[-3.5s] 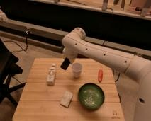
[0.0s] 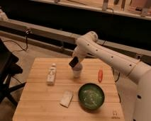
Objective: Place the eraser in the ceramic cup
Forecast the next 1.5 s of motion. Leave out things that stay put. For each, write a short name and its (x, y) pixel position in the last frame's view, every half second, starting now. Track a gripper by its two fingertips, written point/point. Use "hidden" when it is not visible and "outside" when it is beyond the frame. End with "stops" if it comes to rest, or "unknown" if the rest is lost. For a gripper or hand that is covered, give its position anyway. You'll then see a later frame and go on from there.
black eraser: (74, 62) (74, 62) (79, 66) (80, 66)
robot's right gripper: (78, 60)/(77, 60) (79, 61)/(76, 59) (87, 69)/(79, 59) (88, 68)/(77, 57)

